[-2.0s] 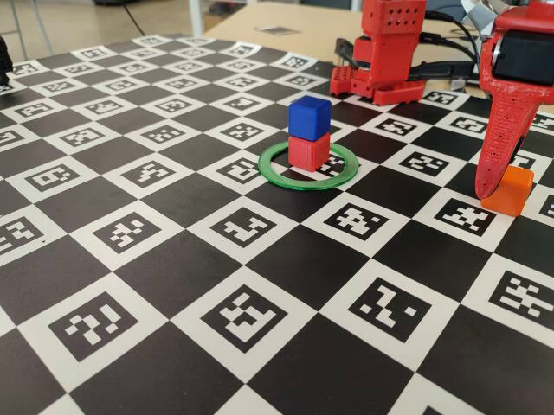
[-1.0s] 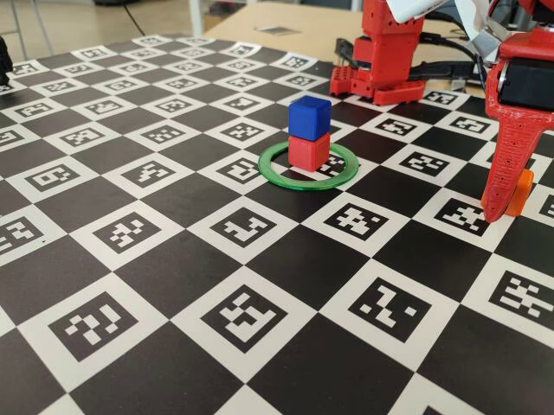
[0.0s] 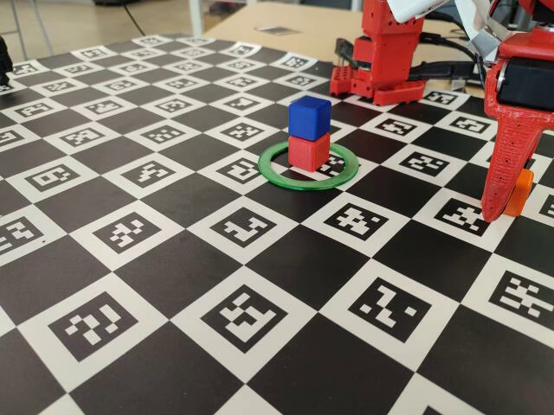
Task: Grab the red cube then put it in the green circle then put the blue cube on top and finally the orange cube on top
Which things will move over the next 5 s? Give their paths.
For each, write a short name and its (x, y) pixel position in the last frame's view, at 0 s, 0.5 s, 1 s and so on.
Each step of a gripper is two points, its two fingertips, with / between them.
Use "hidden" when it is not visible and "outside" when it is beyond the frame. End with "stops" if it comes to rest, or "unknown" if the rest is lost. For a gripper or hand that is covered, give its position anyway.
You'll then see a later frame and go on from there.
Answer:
orange cube: (507, 190) (507, 190) (509, 188) (515, 181) (449, 78) (319, 18) (292, 16) (309, 24) (327, 32) (306, 55) (304, 67)
red robot gripper: (488, 221)/(509, 180) (497, 223)/(514, 183) (503, 211)/(514, 185) (510, 205)/(520, 178) (442, 101)/(458, 79) (302, 37)/(330, 19) (275, 35)/(306, 18) (295, 42)/(322, 25) (314, 49)/(338, 32) (293, 73)/(319, 55) (290, 87)/(316, 67)

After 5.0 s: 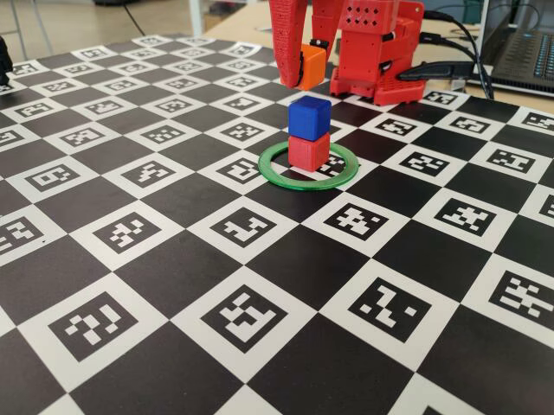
orange cube: (304, 67) (311, 64) (306, 72) (308, 83) (309, 84) (311, 85) stops
red robot gripper: (290, 87)/(316, 67) (297, 84)/(323, 65) (290, 92)/(318, 72) (294, 102)/(322, 79) (295, 103)/(322, 80) (298, 106)/(324, 82) (302, 101)/(329, 79) (291, 76)/(332, 61) (285, 61)/(334, 49) outside outside

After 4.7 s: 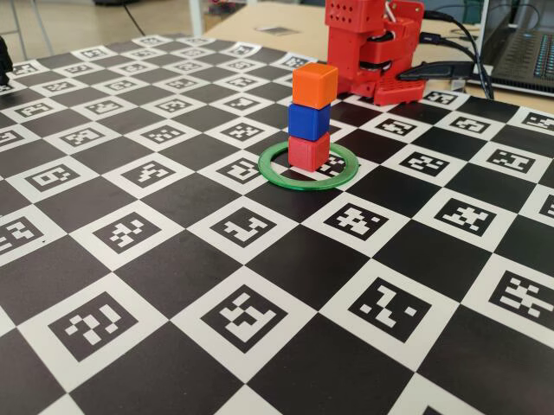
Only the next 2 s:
red robot gripper: outside outside (281, 97)/(288, 94) (299, 107)/(307, 107) (300, 112)/(308, 112)

